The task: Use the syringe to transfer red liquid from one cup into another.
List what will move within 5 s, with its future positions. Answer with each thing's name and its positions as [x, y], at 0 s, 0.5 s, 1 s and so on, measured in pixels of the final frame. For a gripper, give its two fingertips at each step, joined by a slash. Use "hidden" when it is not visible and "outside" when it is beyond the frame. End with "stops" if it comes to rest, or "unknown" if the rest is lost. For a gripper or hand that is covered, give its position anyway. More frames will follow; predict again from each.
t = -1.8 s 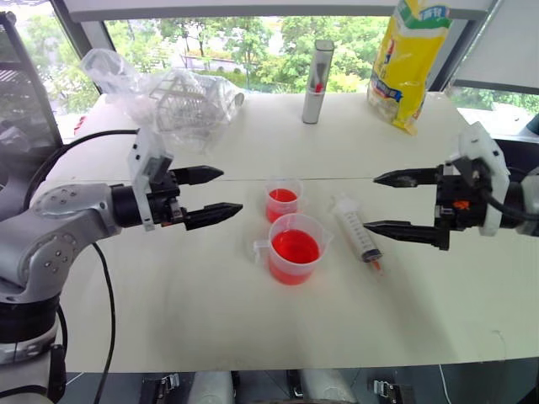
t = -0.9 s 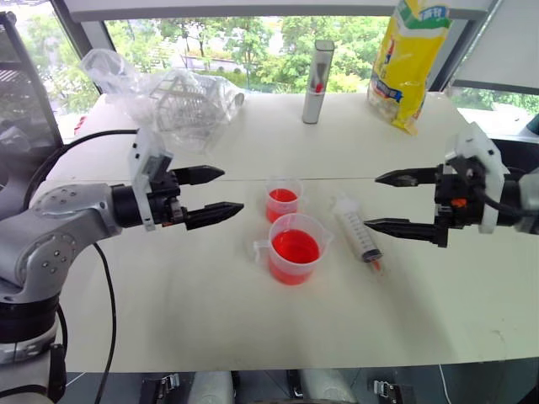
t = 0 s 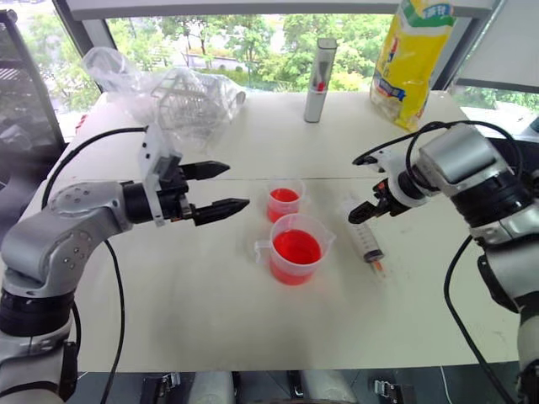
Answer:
clear plastic syringe: [356, 231] [356, 231] [348, 189] [339, 146] [315, 166] [291, 210] [293, 215] stops
left gripper: [231, 167]/[250, 201] [230, 169]/[251, 202] [239, 158]/[258, 192] [247, 146]/[264, 182] [254, 137]/[269, 175] [260, 136]/[274, 175] [279, 151]/[288, 194] [296, 164]/[303, 190] [304, 174]/[310, 186] [306, 175]/[311, 182] [305, 170]/[310, 178]
right gripper: [371, 205]/[349, 220] [366, 222]/[339, 236] [354, 186]/[326, 202] [342, 151]/[314, 168] [318, 167]/[293, 184] [296, 205]/[275, 220] [297, 210]/[276, 226] [298, 210]/[277, 227] [299, 211]/[278, 227] stops

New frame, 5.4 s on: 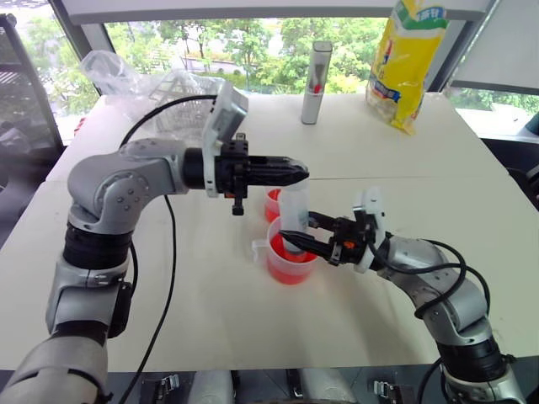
clear plastic syringe: [294, 214] [294, 213] [293, 215] [289, 216] [296, 180] [295, 136] [281, 129] [279, 134] [277, 140] [275, 146] [276, 148]
left gripper: [303, 166]/[309, 174] [304, 164]/[310, 172] [301, 152]/[309, 165] [276, 115]/[291, 142] [241, 108]/[261, 135] [224, 119]/[246, 143] [234, 110]/[256, 134] [272, 85]/[287, 102] [292, 76]/[301, 85] [288, 88]/[293, 92] [289, 95]/[294, 100]
right gripper: [299, 215]/[279, 231] [299, 214]/[279, 231] [298, 217]/[278, 235] [294, 218]/[276, 237] [300, 187]/[279, 206] [299, 146]/[276, 163] [284, 137]/[265, 149] [283, 141]/[264, 154] [281, 147]/[263, 160] [280, 153]/[261, 166] [280, 153]/[262, 166]

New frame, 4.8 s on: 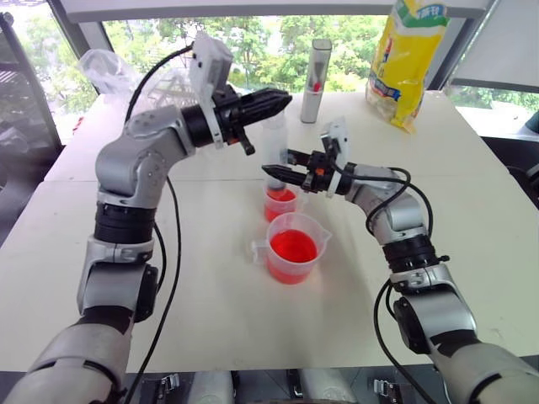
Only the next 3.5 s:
clear plastic syringe: [275, 148] [277, 149] [277, 147] [297, 125] [310, 103] [349, 141] [367, 213] [360, 232]
left gripper: [288, 93]/[293, 98] [291, 99]/[296, 104] [290, 97]/[295, 102] [264, 104]/[281, 121] [234, 112]/[257, 132] [225, 127]/[249, 150] [230, 157]/[251, 187] [235, 167]/[254, 199]
right gripper: [280, 153]/[261, 167] [281, 151]/[264, 165] [281, 149]/[264, 162] [300, 125]/[280, 139] [314, 105]/[291, 120] [353, 133]/[331, 147] [373, 197]/[349, 211] [370, 220]/[344, 231]

